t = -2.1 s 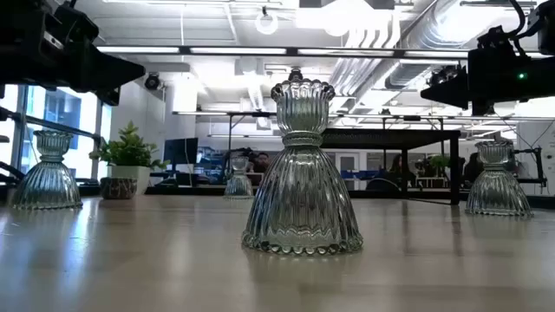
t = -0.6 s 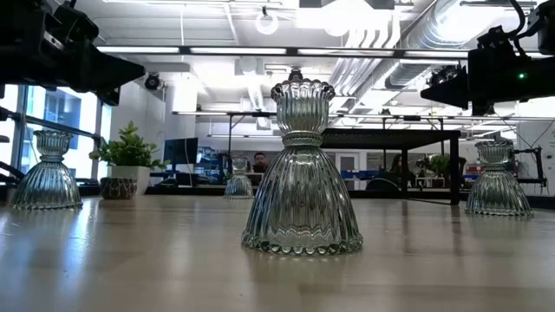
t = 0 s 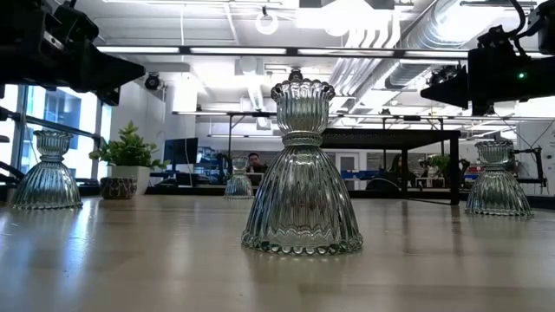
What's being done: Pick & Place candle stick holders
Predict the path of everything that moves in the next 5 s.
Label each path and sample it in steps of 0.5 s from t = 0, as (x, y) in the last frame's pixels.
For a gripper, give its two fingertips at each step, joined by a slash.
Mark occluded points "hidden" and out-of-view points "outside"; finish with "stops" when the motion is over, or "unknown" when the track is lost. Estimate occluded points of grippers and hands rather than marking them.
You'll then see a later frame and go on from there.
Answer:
robot's left gripper: (144, 71)/(144, 71) (144, 71)/(144, 71) (150, 77)/(150, 77) (149, 82)/(149, 82) (150, 85)/(150, 85) (149, 91)/(149, 91) stops
robot's right gripper: (420, 95)/(420, 95) (430, 47)/(430, 47) (410, 73)/(410, 73) (398, 55)/(398, 55) (539, 83)/(539, 83) outside outside outside outside outside (414, 71)/(429, 85)

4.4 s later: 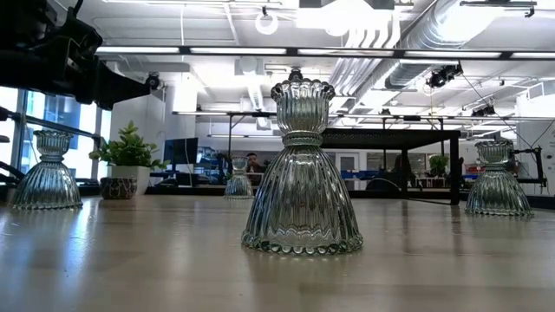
small dark round candle holder: hidden hidden (394, 106) (397, 120) (400, 131) stops
robot's right gripper: outside (460, 71)/(473, 92) (380, 101)/(395, 105) (389, 135)/(403, 136) (392, 137)/(405, 138) (391, 137)/(405, 138) (390, 141)/(405, 143) (390, 132)/(406, 133) (378, 79)/(389, 85) (391, 72)/(392, 73) (425, 59)/(425, 59)

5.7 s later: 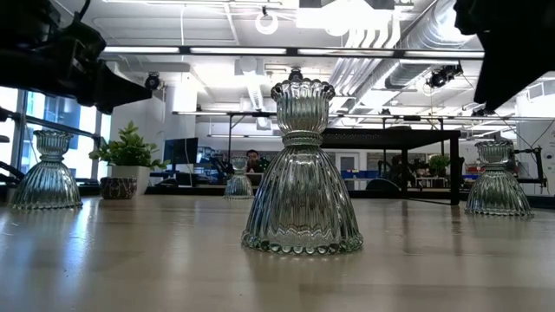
ribbed glass candlestick holder: (238, 179) (238, 179) (238, 179) (238, 179) (238, 179) (236, 159) (254, 104) (304, 93) (349, 160) (350, 176) (351, 176)
robot's left gripper: (152, 96)/(152, 96) (197, 125)/(197, 125) (228, 152)/(235, 149) (236, 157)/(250, 155) (235, 170)/(247, 170) (239, 160)/(245, 160) (248, 76)/(247, 68) (314, 78)/(315, 67) (353, 141)/(354, 136) (351, 153)/(354, 144) (277, 75)/(266, 65)
robot's right gripper: (476, 106)/(486, 111) (427, 95)/(430, 99) (402, 82)/(403, 84) (394, 75)/(394, 75) (391, 72)/(391, 73) (391, 72)/(391, 72) (412, 50)/(412, 50) (425, 66)/(425, 66) (424, 63)/(424, 63) (424, 62)/(423, 62) (421, 68)/(421, 68)

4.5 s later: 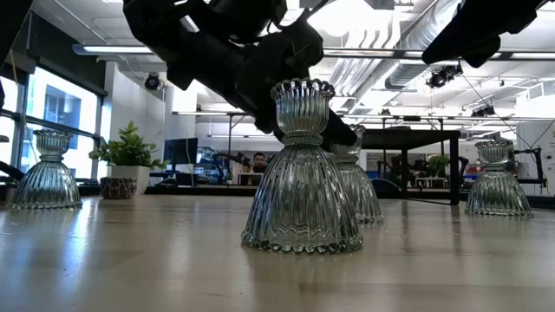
ribbed glass candlestick holder: (350, 176) (351, 176) (352, 176) (352, 176) (355, 154) (384, 75) (421, 80) (419, 112) (416, 115) stops
robot's left gripper: (351, 153)/(354, 144) (277, 75)/(266, 65) (211, 72)/(209, 71) (209, 91)/(208, 89) stops
robot's right gripper: (424, 62)/(423, 62) (421, 68)/(421, 68) (399, 82)/(392, 101) (339, 122)/(338, 139) (333, 122)/(331, 131) (382, 13)/(383, 28) (410, 65)/(418, 68) (405, 94)/(413, 97) (402, 102)/(410, 105) (401, 101)/(413, 106) (395, 86)/(409, 91)

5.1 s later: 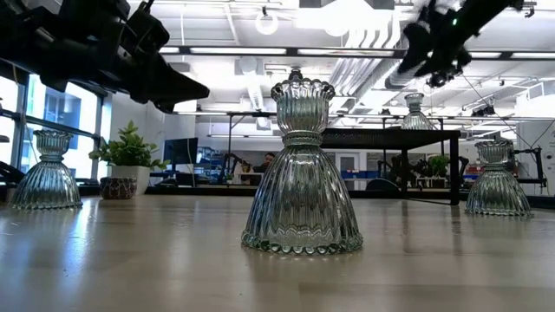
dark patterned candle cup: (118, 188) (118, 188) (118, 188) (118, 188) (118, 188) (118, 188) (119, 188) (140, 171) (182, 167) (222, 178) (240, 189)
robot's left gripper: (209, 92)/(208, 91) (207, 110)/(206, 109) (201, 124)/(201, 123) (137, 133)/(138, 133) (116, 157)/(128, 157) (111, 178)/(125, 183) (112, 188)/(123, 193) (130, 180)/(135, 181) (187, 156)/(180, 147) (230, 195)/(225, 192) (243, 194)/(239, 190)
robot's right gripper: (397, 73)/(413, 77) (397, 43)/(397, 44) (381, 29)/(381, 29) (371, 31)/(371, 31) stops

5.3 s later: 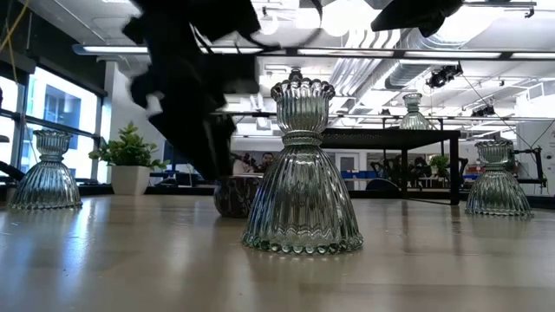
dark patterned candle cup: (240, 196) (240, 196) (240, 196) (240, 196) (240, 196) (242, 180) (266, 104) (333, 78) (357, 115) (360, 129) (360, 132)
robot's left gripper: (227, 181)/(210, 178) (203, 110)/(202, 109) (182, 123)/(181, 122) stops
robot's right gripper: (371, 27)/(371, 27) (342, 15)/(342, 15) (280, 63)/(282, 70) (240, 140)/(245, 147) (231, 179)/(234, 180) (234, 192)/(234, 192) (257, 69)/(260, 88) (328, 83)/(341, 87) (346, 114)/(359, 116) (350, 127)/(363, 129) (351, 134)/(364, 136)

